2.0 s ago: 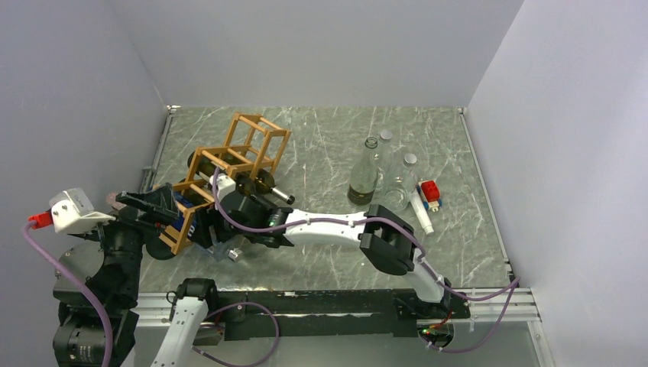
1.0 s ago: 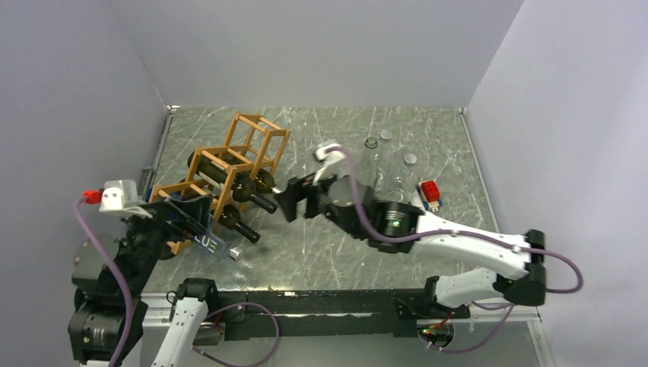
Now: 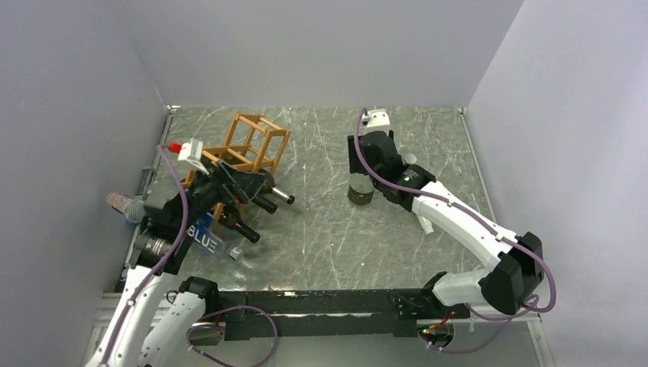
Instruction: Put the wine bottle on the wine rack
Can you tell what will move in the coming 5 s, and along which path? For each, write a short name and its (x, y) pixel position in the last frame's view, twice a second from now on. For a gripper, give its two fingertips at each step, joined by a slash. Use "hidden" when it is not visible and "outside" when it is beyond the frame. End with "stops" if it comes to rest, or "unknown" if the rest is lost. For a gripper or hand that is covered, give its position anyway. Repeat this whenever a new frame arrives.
clear long-necked wine bottle: (363, 175) (362, 180) (352, 201) (340, 215) (336, 224) (335, 229) (334, 233) (332, 238) (328, 242) stops
robot's left gripper: (249, 174)/(268, 175) (274, 177)/(298, 176) (304, 197)/(330, 208) (311, 226)/(333, 244) (318, 237)/(334, 262) (328, 244)/(340, 267) (317, 231)/(333, 257) (308, 222)/(313, 251) (311, 218)/(309, 243) stops
robot's right gripper: (355, 155)/(377, 152) (361, 150)/(371, 148) (353, 171)/(363, 168) (346, 185)/(353, 182) (338, 197)/(344, 193) (336, 201)/(341, 196) (347, 198)/(362, 186) (389, 187)/(407, 170) (374, 217)/(394, 202) (363, 249)/(376, 232) (350, 270)/(357, 254)

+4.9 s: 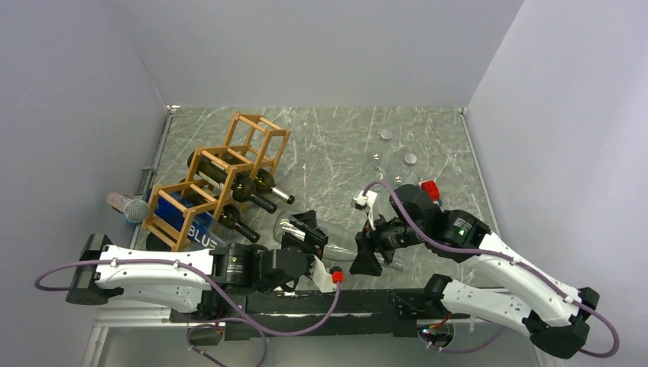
clear long-necked wine bottle: (328, 240) (322, 242) (327, 236) (330, 235) (334, 236) (338, 237) (335, 226) (323, 201) (314, 185) (308, 177) (302, 169)
robot's left gripper: (313, 213)/(309, 238) (306, 214)/(303, 240) (304, 202)/(306, 231) (306, 204)/(308, 233) (310, 212)/(309, 241) (314, 222)/(309, 252) (295, 186)/(318, 216) (238, 156)/(275, 157) (206, 153)/(231, 141) (213, 164)/(225, 157) (215, 162)/(223, 157)
robot's right gripper: (350, 270)/(358, 252) (345, 268)/(352, 254) (350, 258)/(358, 244) (353, 259)/(361, 245) (357, 261)/(365, 248) (362, 263)/(371, 251) (363, 252)/(373, 241) (345, 223)/(357, 215) (330, 211)/(342, 203) (327, 204)/(339, 196) (316, 195)/(327, 188)

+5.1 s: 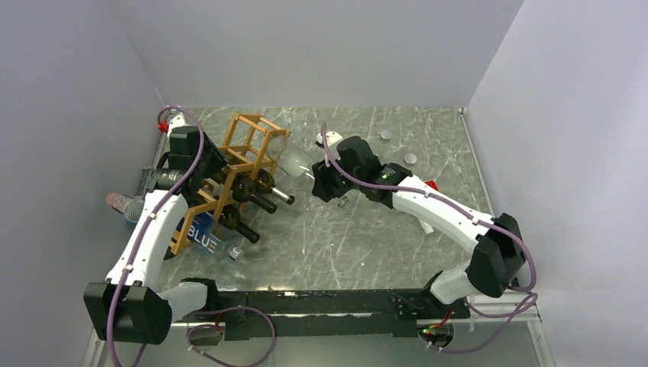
clear long-necked wine bottle: (300, 166) (295, 165) (289, 161) (282, 157) (278, 154) (273, 150) stops
robot's left gripper: (215, 162)/(223, 157) (215, 162)/(224, 157) (214, 161)/(222, 156) (220, 163)/(229, 159) (220, 162)/(228, 158) (223, 162)/(231, 158) (223, 163)/(232, 159) (217, 164)/(234, 157) (197, 150)/(226, 137) (205, 163)/(233, 157) (219, 174)/(244, 171)
robot's right gripper: (314, 191)/(325, 184) (308, 192)/(318, 185) (305, 187)/(313, 181) (299, 182)/(306, 179) (293, 179)/(299, 178) (287, 175)/(294, 174) (283, 172)/(291, 171) (285, 160)/(302, 157) (304, 152)/(327, 145) (372, 173)/(401, 170) (397, 166)/(423, 169)

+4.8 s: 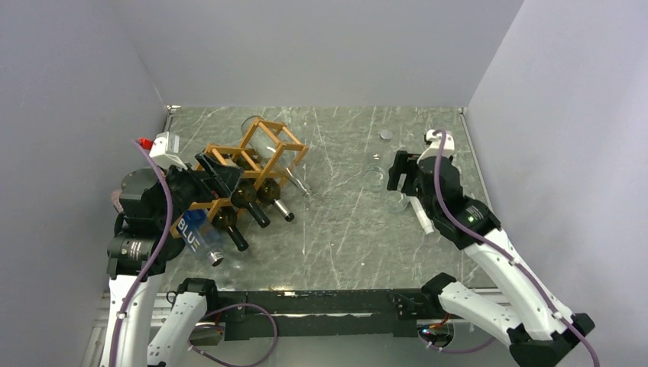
clear bottle with red and black label: (398, 187) (397, 187) (395, 189) (366, 204) (331, 220) (320, 236) (314, 240) (315, 228) (336, 215) (344, 208) (345, 206)
robot's left gripper: (216, 173)/(241, 169) (220, 175)/(245, 171) (221, 180)/(247, 177) (222, 182)/(247, 181) (219, 184)/(244, 184) (217, 180)/(243, 179) stops
robot's right gripper: (392, 170)/(421, 172) (401, 166)/(421, 169) (399, 167)/(409, 168) (364, 185)/(371, 188) (352, 204)/(357, 203) (350, 237)/(355, 233) (345, 255)/(351, 251) (342, 261)/(350, 255) (359, 257)/(368, 252) (362, 258)/(372, 253) (354, 257)/(374, 250)

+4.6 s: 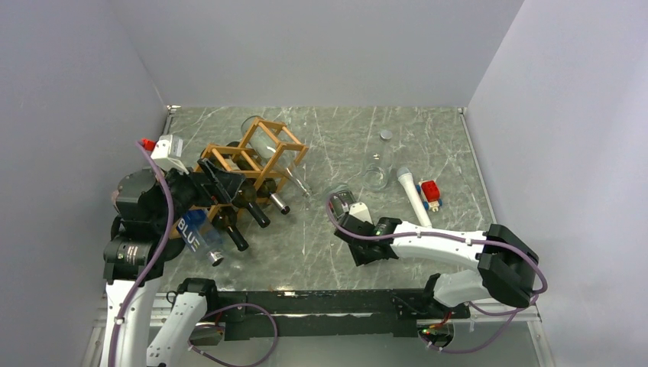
clear bottle with red and black label: (344, 207) (345, 206) (346, 205) (348, 202) (352, 194) (352, 184) (289, 174) (213, 173) (198, 175) (194, 174) (193, 173)
robot's left gripper: (216, 175)/(243, 174) (216, 176)/(243, 175) (216, 177)/(242, 176) (211, 181)/(238, 183) (210, 183)/(237, 184) (207, 183)/(235, 184) (168, 177)/(201, 177) (132, 190)/(168, 182) (135, 193)/(171, 184) stops
robot's right gripper: (360, 257)/(372, 252) (356, 255)/(374, 249) (352, 245)/(367, 240) (350, 240)/(360, 237) (363, 240)/(373, 237) (361, 227)/(372, 224) (298, 211)/(308, 204) (227, 210)/(237, 203) (208, 216)/(218, 212) (203, 210)/(214, 207) (204, 211)/(215, 208)

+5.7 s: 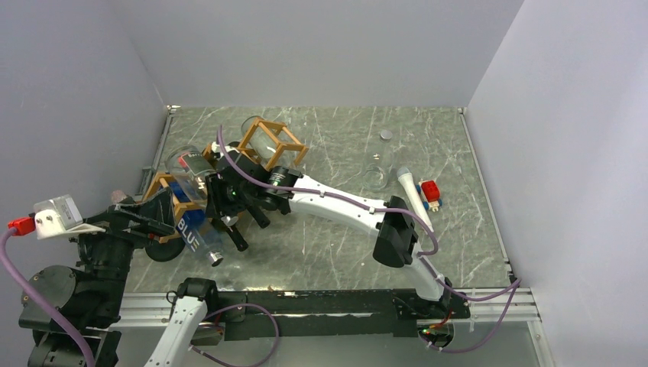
clear bottle with small dark label: (379, 164) (379, 164) (379, 164) (379, 164) (379, 164) (379, 164) (379, 164) (373, 170) (350, 193) (328, 216) (328, 223)
robot's left gripper: (132, 197)/(168, 186) (132, 198)/(168, 188) (137, 196)/(173, 188) (180, 187)/(213, 187) (180, 184)/(212, 182) (178, 184)/(210, 182) (174, 187)/(207, 185) (170, 189)/(204, 188) (173, 193)/(206, 192) (182, 189)/(214, 190) (184, 187)/(215, 192)
robot's right gripper: (207, 215)/(218, 212) (196, 216)/(223, 203) (217, 191)/(247, 174) (336, 149)/(370, 141) (372, 144)/(402, 144) (370, 146)/(394, 147) (376, 146)/(387, 146) (377, 149)/(388, 150) (364, 179)/(373, 181) (350, 228)/(358, 227) (343, 265)/(352, 263)

